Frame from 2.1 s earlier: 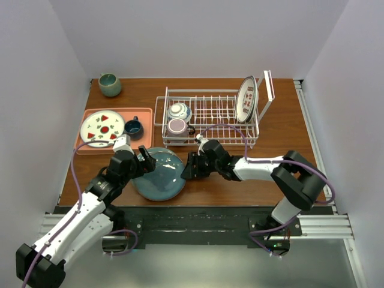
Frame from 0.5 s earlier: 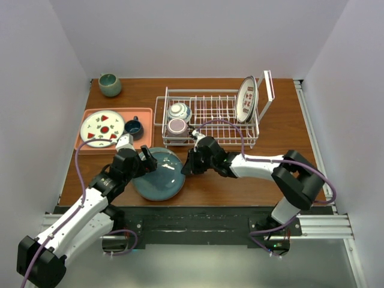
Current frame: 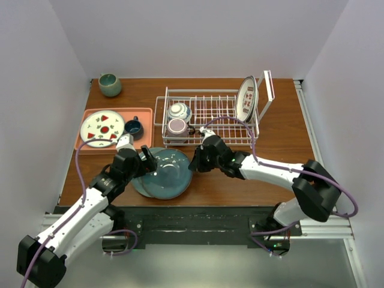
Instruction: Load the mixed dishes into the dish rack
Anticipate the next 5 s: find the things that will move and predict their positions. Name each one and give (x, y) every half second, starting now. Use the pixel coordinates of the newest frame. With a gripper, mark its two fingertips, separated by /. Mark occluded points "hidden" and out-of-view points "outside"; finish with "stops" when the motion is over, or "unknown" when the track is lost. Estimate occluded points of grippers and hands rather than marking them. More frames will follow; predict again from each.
dark teal speckled plate: (166, 174) (172, 172) (173, 172) (174, 173) (173, 173) (172, 172) (180, 167) (189, 151) (211, 115) hidden hidden
robot's left gripper: (139, 166)/(156, 160) (153, 169)/(160, 167) (159, 170)/(161, 169) (168, 170)/(169, 169) (169, 170)/(171, 170) (166, 171)/(168, 170) (146, 161)/(159, 156) (131, 159)/(149, 152) (128, 161)/(146, 154) stops
robot's right gripper: (189, 167)/(191, 167) (194, 166)/(195, 165) (191, 166)/(198, 165) (186, 171)/(198, 170) (186, 173)/(192, 174) (186, 170)/(187, 170) (193, 169)/(194, 169) (204, 148)/(205, 148) (230, 109)/(232, 109) (238, 97)/(239, 97) (239, 95)/(241, 95)

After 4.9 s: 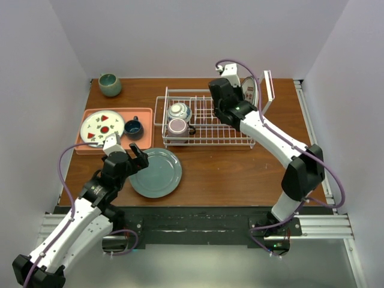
grey-green plate: (155, 173) (155, 173) (155, 173) (155, 173) (155, 173) (155, 173) (155, 173) (155, 173) (159, 172) (167, 171) (174, 171)
robot's left gripper: (128, 162)/(146, 155) (128, 162)/(146, 155) (128, 162)/(146, 155) (128, 162)/(146, 155) (129, 163)/(147, 155) (129, 164)/(147, 155) (130, 164)/(148, 156) (131, 165)/(149, 157) (131, 165)/(149, 158) (133, 166)/(151, 158) (147, 168)/(159, 163)
robot's right gripper: (242, 95)/(243, 95) (239, 95)/(240, 95) (238, 90)/(249, 90) (238, 81)/(261, 83) (215, 105)/(237, 104) (190, 157)/(206, 153) (178, 174)/(190, 172) (171, 175)/(179, 175) (177, 173)/(181, 173) (185, 170)/(189, 170) (194, 170)/(197, 170)

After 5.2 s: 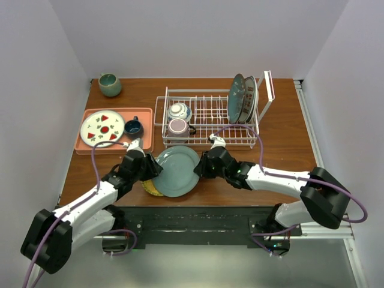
grey-green plate: (176, 171) (176, 171) (178, 171) (176, 172) (172, 172) (176, 174) (183, 166) (200, 129) hidden hidden hidden
yellow woven plate: (161, 176) (161, 176) (164, 174) (162, 176) (157, 180) (159, 183) stops
robot's left gripper: (154, 171)/(162, 168) (162, 171)/(166, 169) (166, 171)/(170, 169) (167, 172)/(170, 170) (168, 172)/(171, 171) (157, 171)/(168, 167) (142, 159)/(159, 154) (138, 160)/(155, 155) stops
robot's right gripper: (195, 170)/(198, 170) (194, 170)/(197, 170) (193, 177)/(202, 177) (190, 177)/(199, 177) (188, 170)/(189, 170) (193, 171)/(194, 171) (198, 163)/(198, 163) (216, 128)/(217, 128) (232, 101)/(233, 101) (233, 96)/(234, 96) (229, 96)/(230, 96)

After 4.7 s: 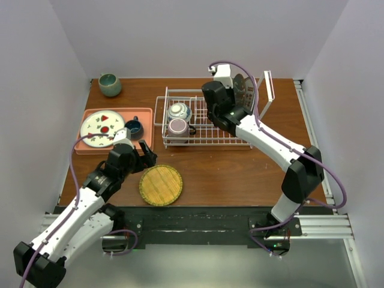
yellow woven plate: (161, 185) (161, 185) (161, 185) (161, 185) (161, 185) (161, 185) (161, 185) (160, 185) (165, 183) (175, 175) (183, 166)
robot's left gripper: (137, 160)/(156, 155) (138, 161)/(156, 156) (138, 162)/(156, 157) (138, 162)/(156, 156) (137, 162)/(156, 156) (133, 166)/(151, 159) (132, 166)/(150, 157) (131, 166)/(149, 158) (132, 167)/(150, 159) (138, 168)/(156, 161) (140, 167)/(157, 161)
robot's right gripper: (232, 93)/(233, 93) (229, 95)/(230, 95) (228, 91)/(239, 91) (226, 86)/(244, 88) (225, 88)/(250, 88) (201, 161)/(217, 156) (183, 183)/(193, 180) (175, 179)/(178, 179) (178, 175)/(179, 175) (190, 167)/(191, 167) (198, 159)/(198, 159)

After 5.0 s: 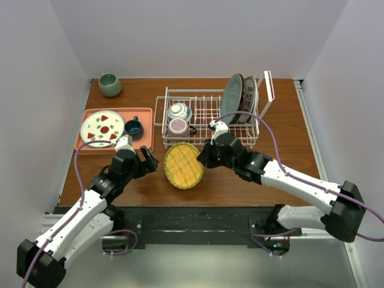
yellow woven plate: (184, 166) (206, 116) (218, 99) (222, 96) hidden hidden hidden hidden (221, 102) stops
robot's right gripper: (198, 157)/(199, 157) (221, 112)/(222, 112) (231, 93)/(231, 93) (229, 93)/(229, 93) (226, 97)/(226, 97) (225, 95)/(226, 95) (223, 97)/(227, 97) (221, 96)/(232, 96) (221, 88)/(243, 89) (235, 109)/(259, 112) (242, 143)/(263, 149)

